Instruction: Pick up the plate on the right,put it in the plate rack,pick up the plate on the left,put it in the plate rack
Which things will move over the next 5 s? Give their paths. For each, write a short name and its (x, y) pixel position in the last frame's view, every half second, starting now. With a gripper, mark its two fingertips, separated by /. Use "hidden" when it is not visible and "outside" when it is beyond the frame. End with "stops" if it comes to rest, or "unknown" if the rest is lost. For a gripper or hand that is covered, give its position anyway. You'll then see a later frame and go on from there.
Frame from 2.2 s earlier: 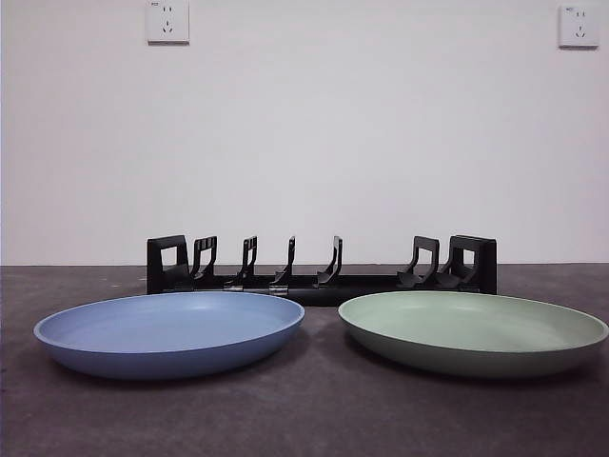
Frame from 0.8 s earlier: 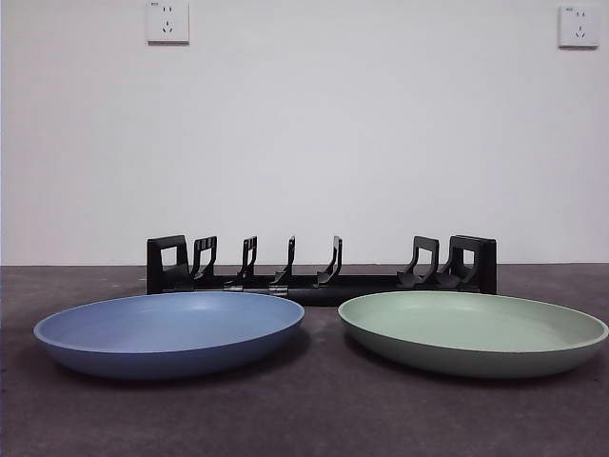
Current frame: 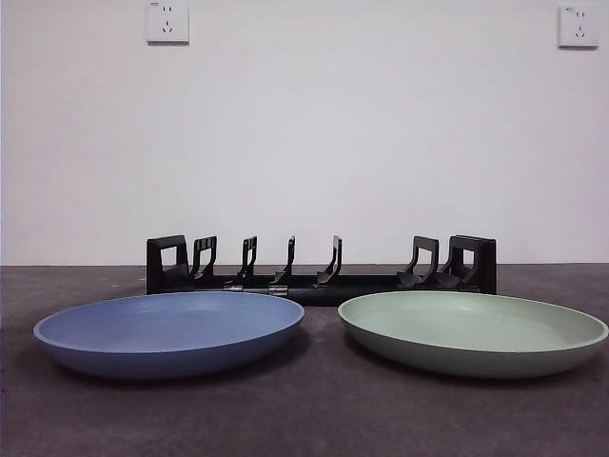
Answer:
green plate: (473, 333) (473, 333) (473, 333) (473, 333) (473, 333) (457, 332) (472, 270) (446, 115) (430, 75) (423, 72) (416, 67)
left gripper: outside outside outside (160, 2)/(190, 0) (160, 2)/(190, 0) (160, 2)/(191, 0) (189, 12)/(217, 0) (262, 56)/(281, 4) (311, 109)/(349, 18) (319, 90)/(338, 57) (334, 88)/(340, 67)
right gripper: outside (577, 17)/(607, 37) (546, 179)/(607, 199) (528, 268)/(607, 283) (526, 310)/(603, 319) (552, 321)/(564, 327) (565, 251)/(577, 258) (543, 112)/(555, 121) (528, 72)/(540, 84) (519, 68)/(531, 81) (513, 57)/(527, 75)

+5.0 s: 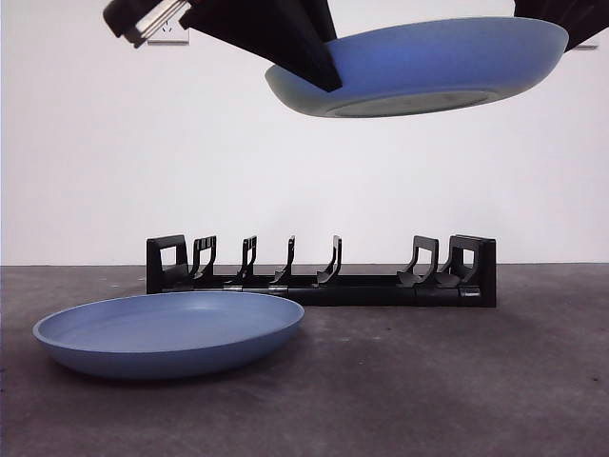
green plate: (417, 67) (388, 72) (358, 76) (273, 59) (234, 116) (230, 186) (221, 211) (231, 220) stops
left gripper: (335, 88)/(341, 67) (322, 99)/(327, 78) (348, 69)/(343, 55) (281, 10)/(275, 8) (242, 71)/(237, 65) (241, 149)/(236, 145) (237, 182)/(233, 178) (234, 158)/(255, 147) outside outside outside
right gripper: (514, 57)/(528, 74) (483, 46)/(501, 89) outside outside outside outside outside outside (419, 0)/(468, 37) (276, 204)/(347, 236) (236, 307)/(310, 326)

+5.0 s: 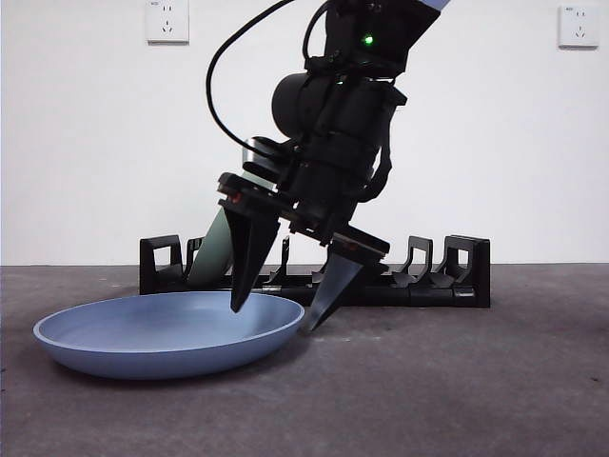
blue plate: (169, 334) (151, 343) (328, 137) (421, 65) (423, 63) (432, 72) (435, 72) (358, 53) (336, 148) (324, 189) (319, 210)
left gripper: outside outside outside (344, 43)/(365, 38) (355, 90)/(368, 63) (380, 73)/(386, 52) (425, 37)/(421, 25) (370, 2)/(365, 0) (355, 112)/(351, 106) (345, 159)/(341, 153) (340, 184)/(336, 178)
right gripper: (235, 311)/(309, 329) (278, 318)/(287, 315) (426, 122)/(435, 124) (518, 60)/(531, 72) (520, 57)/(534, 70) (523, 55)/(539, 72) outside outside outside outside outside

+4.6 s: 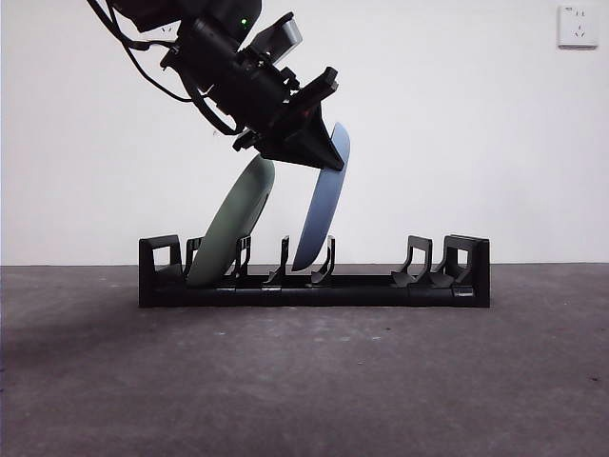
blue plate: (322, 197) (318, 213) (323, 222) stops
left gripper: (343, 168)/(339, 162) (339, 189)/(336, 183) (322, 199)/(342, 191) (280, 71)/(309, 44) outside outside outside outside outside outside outside

